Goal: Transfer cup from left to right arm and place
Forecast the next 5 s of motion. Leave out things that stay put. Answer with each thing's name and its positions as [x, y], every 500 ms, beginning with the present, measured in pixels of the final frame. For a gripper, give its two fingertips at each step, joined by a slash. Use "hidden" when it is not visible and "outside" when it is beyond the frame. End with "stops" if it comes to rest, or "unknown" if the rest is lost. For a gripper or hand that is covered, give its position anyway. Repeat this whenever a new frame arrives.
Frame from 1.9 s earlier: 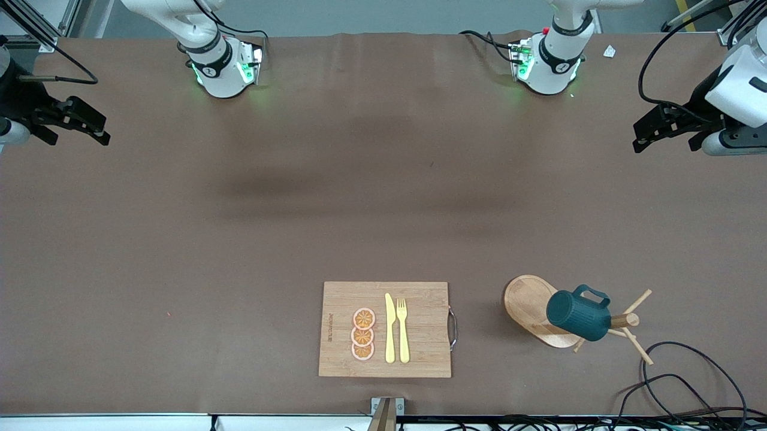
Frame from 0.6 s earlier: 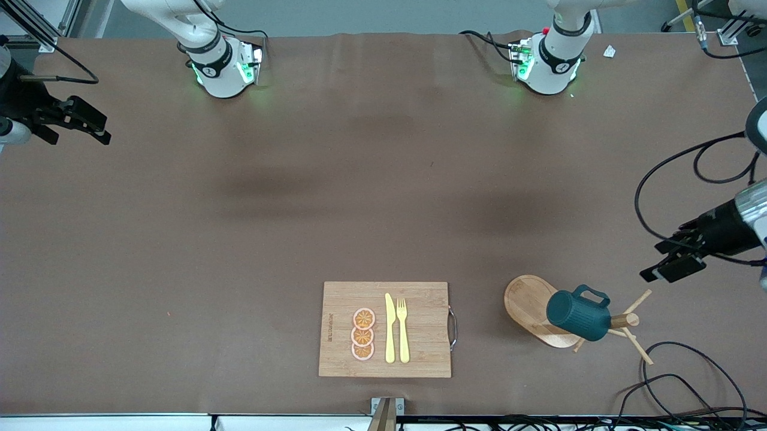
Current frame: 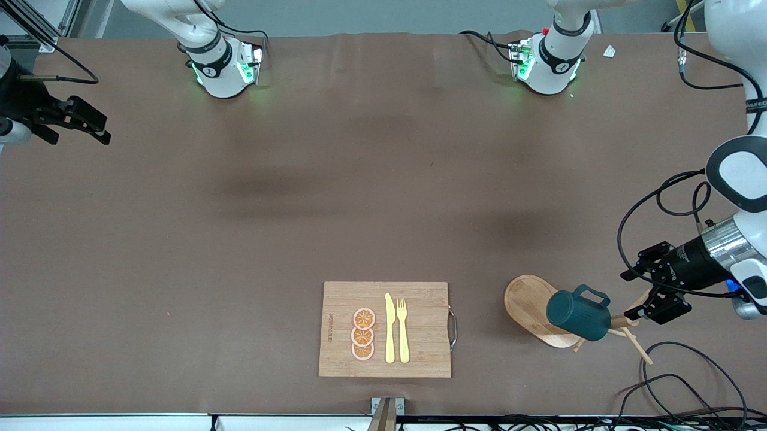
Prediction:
dark teal cup: [579, 314] [579, 314] [579, 314] [579, 314] [578, 315] [578, 318] [555, 306] [484, 274] [414, 245] [385, 227] [382, 227]
robot's left gripper: [628, 316]/[624, 280] [610, 319]/[605, 282] [599, 322]/[593, 285] [594, 328]/[588, 291] [585, 334]/[579, 298] [579, 335]/[573, 303] [566, 329]/[562, 297] [477, 289]/[488, 260] [402, 251]/[423, 230] [366, 229]/[390, 213] [361, 222]/[385, 208]
robot's right gripper: [59, 140]/[107, 140] [59, 140]/[107, 140] [59, 140]/[107, 140] [59, 140]/[107, 140] [59, 140]/[107, 140] [59, 140]/[107, 140] [59, 140]/[107, 140] [59, 140]/[107, 140] [49, 138]/[96, 140] [44, 137]/[91, 139] [41, 134]/[87, 138]

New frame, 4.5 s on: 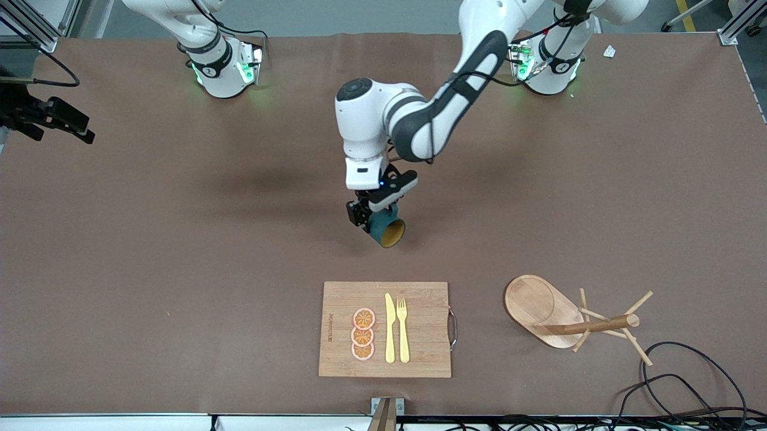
dark teal cup: [385, 227] [383, 227] [380, 227] [377, 225] [371, 220] stops
robot's left gripper: [367, 229]/[391, 213] [361, 222]/[385, 208] [365, 227]/[390, 216] [363, 230]/[390, 222] [351, 217]/[382, 208] [353, 196]/[382, 183] [361, 193]/[392, 175] [435, 220]/[471, 196] [507, 231]/[547, 209] [591, 204]/[636, 189] [643, 165]/[693, 159]
robot's right gripper: [44, 137]/[91, 139] [41, 134]/[88, 138] [31, 134]/[78, 137] [34, 135]/[80, 138] [39, 137]/[85, 139] [43, 138]/[89, 138] [51, 141]/[97, 141] [100, 172]/[140, 174] [189, 192]/[226, 198] [242, 197]/[277, 205] [256, 196]/[291, 204]

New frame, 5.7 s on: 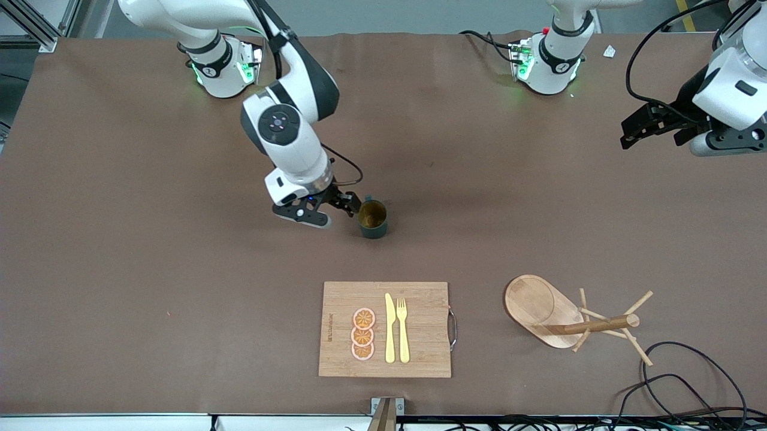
dark teal cup: [373, 219] [373, 219] [373, 219] [373, 219] [375, 220] [364, 216] [317, 205] [245, 197] [191, 191] [180, 193] [172, 200]
robot's left gripper: [625, 145]/[674, 142] [623, 146]/[673, 143] [627, 148]/[678, 144] [633, 148]/[683, 144] [665, 149]/[715, 141] [674, 145]/[724, 136] [674, 144]/[725, 135] [674, 142]/[725, 134] [663, 139]/[715, 133] [645, 137]/[697, 132] [646, 136]/[698, 131]
robot's right gripper: [317, 205]/[349, 213] [332, 215]/[363, 221] [343, 213]/[373, 219] [353, 212]/[372, 216] [360, 215]/[362, 215] [355, 211]/[357, 211] [280, 206]/[282, 206] [205, 187]/[206, 187] [168, 194]/[170, 194] [158, 201]/[160, 200] [156, 209]/[157, 208]

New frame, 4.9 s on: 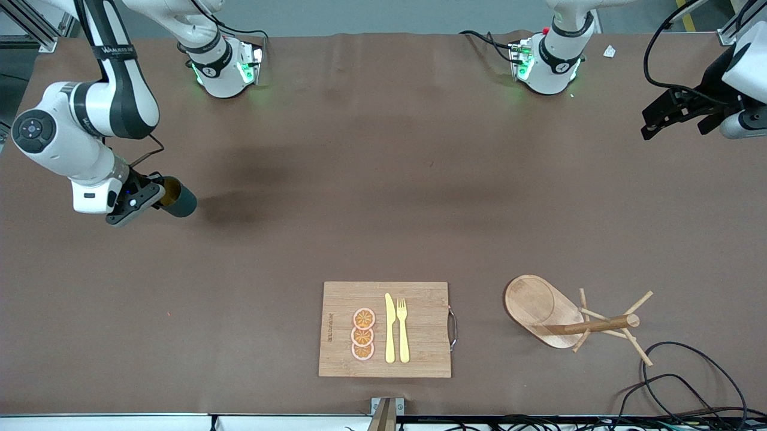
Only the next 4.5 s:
dark teal cup: [174, 198] [170, 209] [174, 218] stops
robot's right gripper: [156, 206]/[158, 205] [151, 218]/[152, 217] [158, 227]/[159, 226] [156, 230]/[161, 225] [146, 237]/[168, 215] [131, 226]/[160, 203] [104, 199]/[142, 187] [82, 168]/[124, 163] [75, 138]/[121, 133] [64, 128]/[112, 124]

